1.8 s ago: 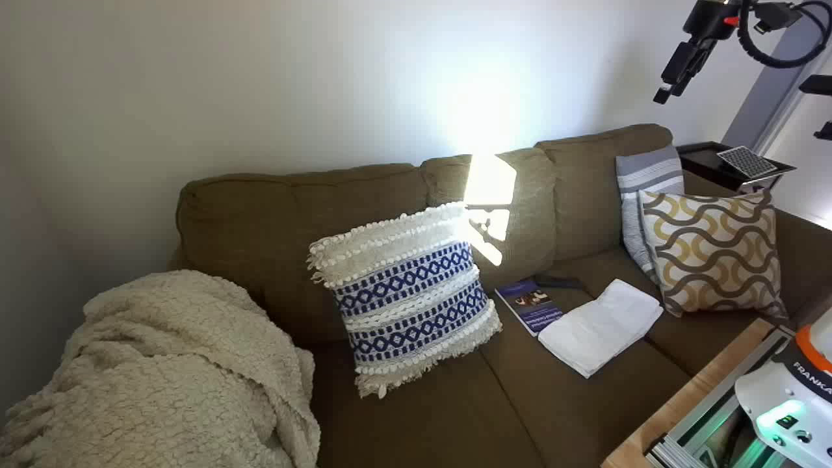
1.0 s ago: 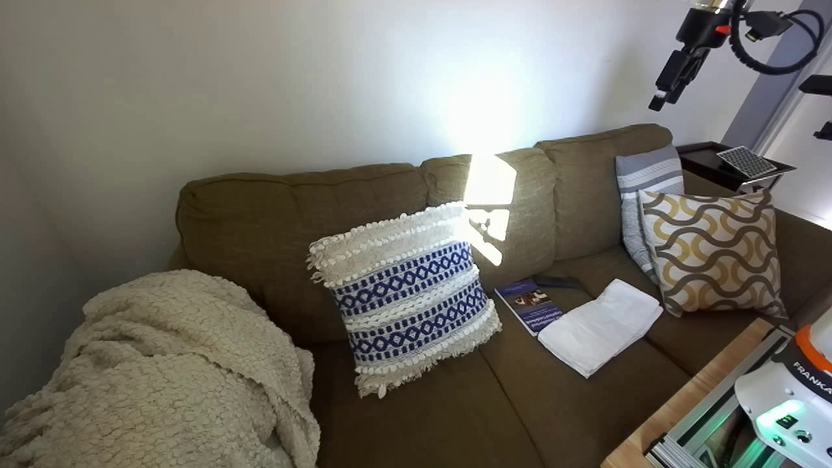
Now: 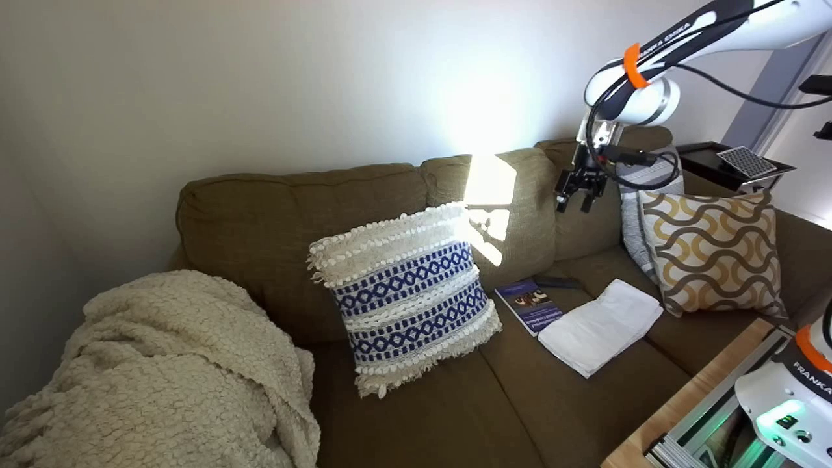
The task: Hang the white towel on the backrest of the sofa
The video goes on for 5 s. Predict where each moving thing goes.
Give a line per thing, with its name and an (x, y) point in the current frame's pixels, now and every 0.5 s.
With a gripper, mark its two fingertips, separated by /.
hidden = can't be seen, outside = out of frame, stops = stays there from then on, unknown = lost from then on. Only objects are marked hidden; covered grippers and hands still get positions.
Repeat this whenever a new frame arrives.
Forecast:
gripper: (584, 213)/(562, 213) (563, 249)/(540, 250) (562, 252)/(539, 253) (559, 284)/(534, 289) (541, 301)/(516, 308) (533, 307)/(509, 313) (539, 314)/(515, 322) (547, 324)/(523, 334) (551, 326)/(527, 339) (548, 327)/(524, 340) (545, 336)/(531, 344)

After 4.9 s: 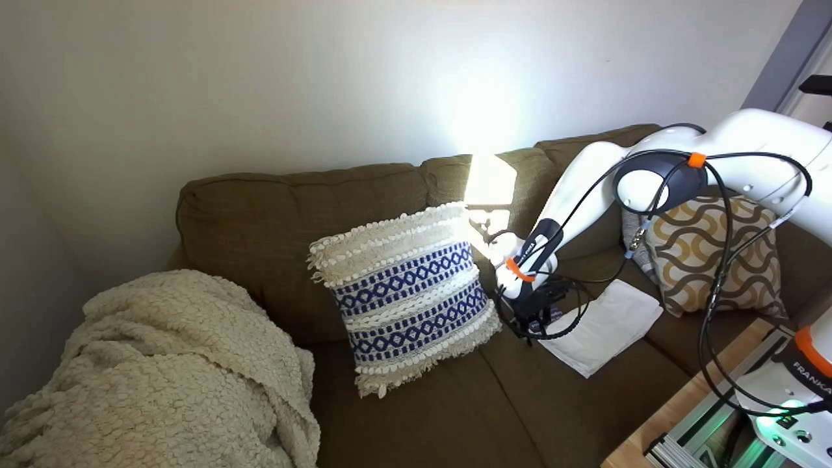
white towel: (601, 326) (602, 325) (603, 324) (605, 322) (610, 320) (610, 318) (605, 311) (599, 302) (604, 288) (602, 288) (596, 272)
gripper: (544, 335)/(530, 343) (554, 338)/(540, 346) (551, 336)/(550, 337) (554, 318)/(553, 319) (574, 305)/(572, 306) (575, 303)/(574, 304) (587, 284)/(585, 285) (591, 258)/(589, 258) (611, 239)/(609, 239) (608, 242)/(606, 241) (610, 222)/(608, 221)

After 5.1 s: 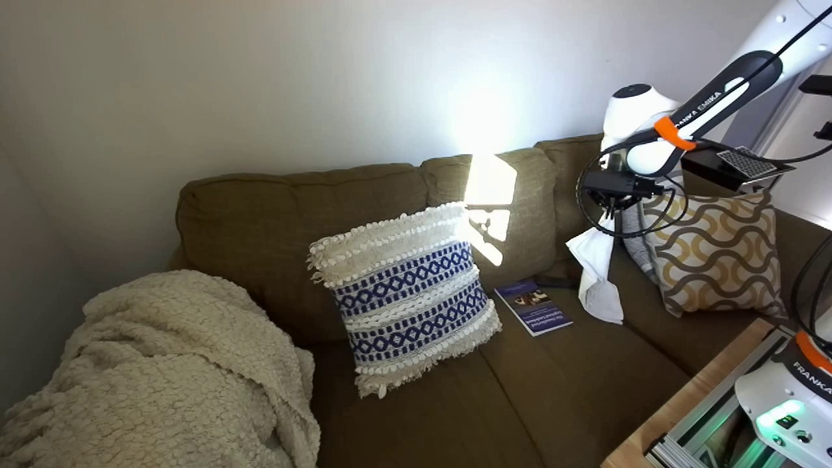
white towel: (595, 269) (596, 240) (597, 213) (598, 204) (599, 195) (590, 184) (578, 171) (565, 159) (554, 157) (544, 157) (539, 159)
gripper: (610, 218)/(608, 217) (616, 187)/(614, 187) (626, 155)/(624, 154) (628, 140)/(626, 139) (628, 133)/(626, 132) (622, 108)/(621, 107) (602, 96)/(601, 95) (582, 86)/(580, 85) (563, 82)/(562, 81) (547, 88)/(546, 87) (539, 97)/(538, 96)

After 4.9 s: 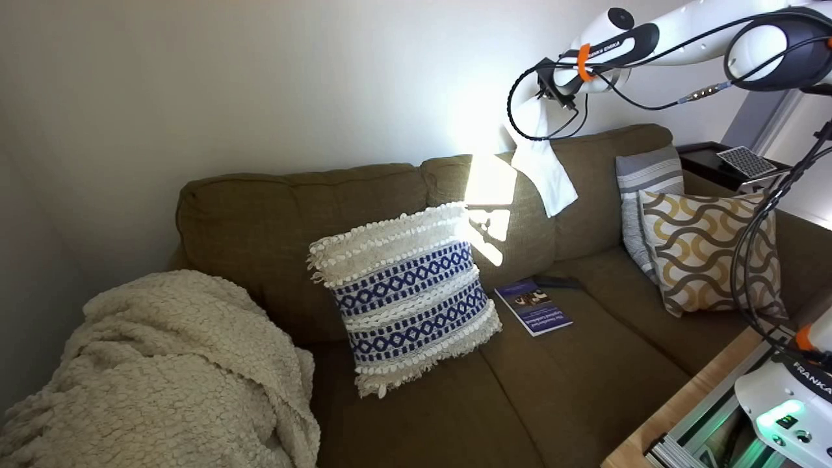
gripper: (539, 97)/(538, 96) (537, 98)/(536, 97) (536, 97)/(536, 96) (532, 104)/(532, 103) (532, 102)/(532, 101) (532, 105)/(530, 93) (531, 107)/(526, 83) (543, 116)/(532, 94) (548, 124)/(533, 105) (549, 132)/(530, 116) (537, 142)/(517, 127)

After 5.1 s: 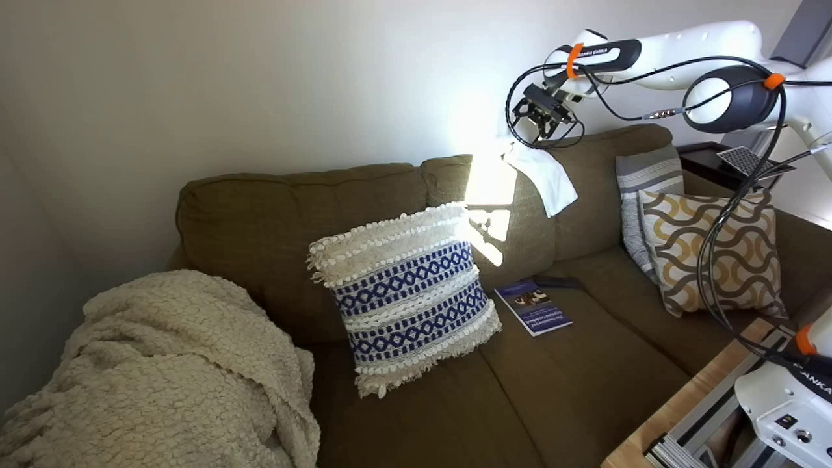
gripper: (533, 144)/(514, 129) (526, 151)/(508, 135) (518, 150)/(503, 132) (513, 151)/(500, 134) (503, 151)/(498, 145) (497, 145)/(497, 145) (494, 137)/(494, 136) (485, 138)/(485, 137) (482, 136)/(482, 135) (484, 135)/(482, 121) (493, 131)/(487, 108)

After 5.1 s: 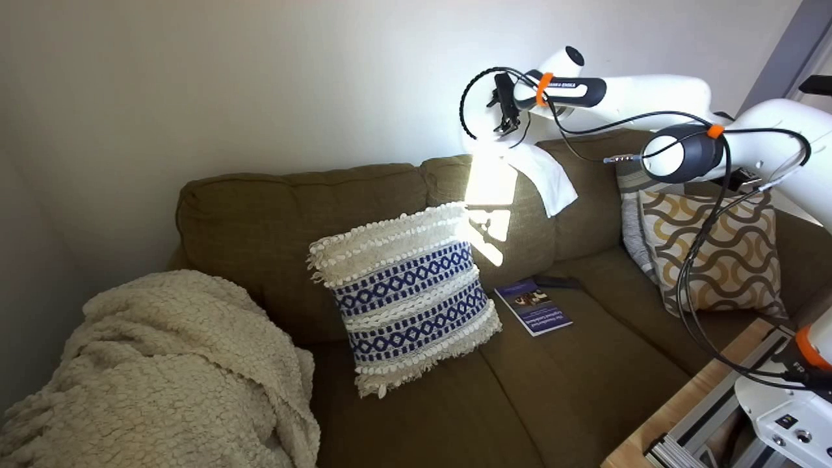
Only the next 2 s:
gripper: (496, 131)/(489, 108) (514, 125)/(498, 107) (519, 123)/(498, 109) (538, 117)/(513, 110) (557, 105)/(532, 105)

